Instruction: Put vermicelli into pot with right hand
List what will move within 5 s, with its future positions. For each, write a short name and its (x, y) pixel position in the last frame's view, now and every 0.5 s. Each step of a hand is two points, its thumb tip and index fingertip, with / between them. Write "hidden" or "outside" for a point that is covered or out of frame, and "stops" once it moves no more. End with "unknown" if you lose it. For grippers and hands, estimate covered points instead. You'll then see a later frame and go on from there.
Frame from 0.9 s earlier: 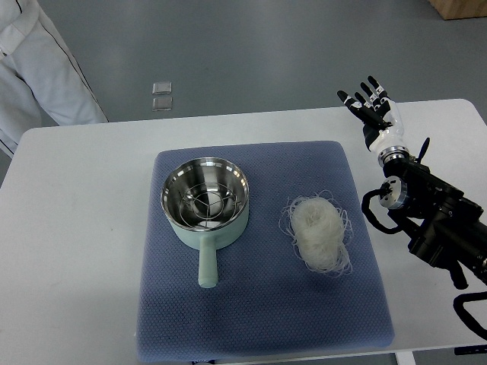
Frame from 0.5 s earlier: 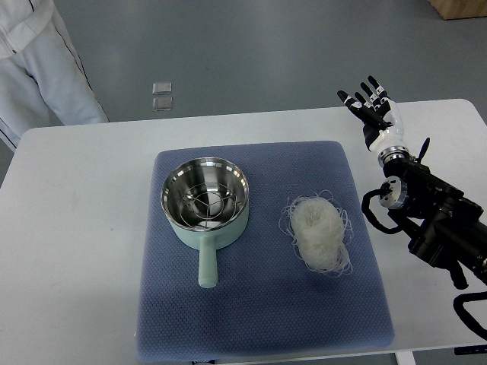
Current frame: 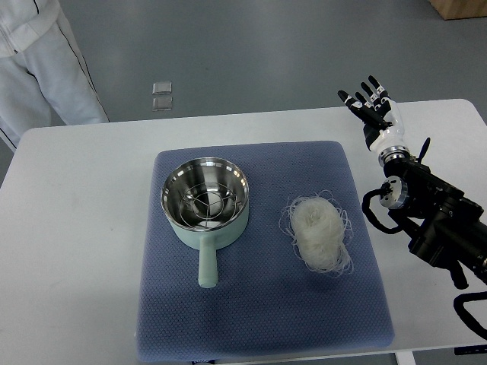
white vermicelli bundle: (318, 233) (318, 233) (318, 233) (318, 233) (318, 233) (318, 233) (318, 233) (318, 233) (318, 234) (320, 237) (304, 224)
right robot hand: (339, 93)/(371, 77) (341, 92)/(372, 77) (355, 73)/(387, 47) (367, 75)/(386, 30) (375, 132)/(353, 76) (372, 199)/(316, 160) (357, 228)/(298, 198) (345, 246)/(287, 216) (337, 252)/(284, 226) (333, 247)/(295, 233) (314, 224)/(280, 215)

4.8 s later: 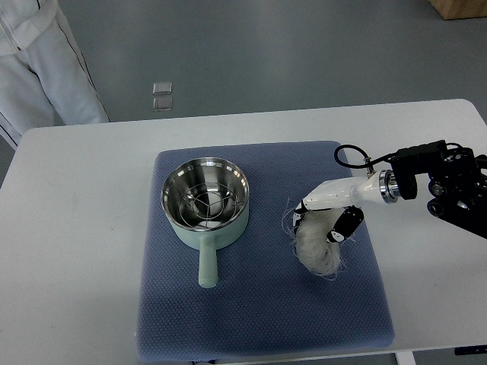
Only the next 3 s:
white vermicelli bundle: (319, 238) (283, 202) (247, 167) (214, 178) (203, 195) stops
right robot hand: (328, 240)/(294, 232) (293, 201)/(258, 190) (259, 163)/(222, 149) (222, 172)/(187, 155) (214, 183)/(166, 148) (214, 133)/(184, 73) (292, 63)/(309, 28)

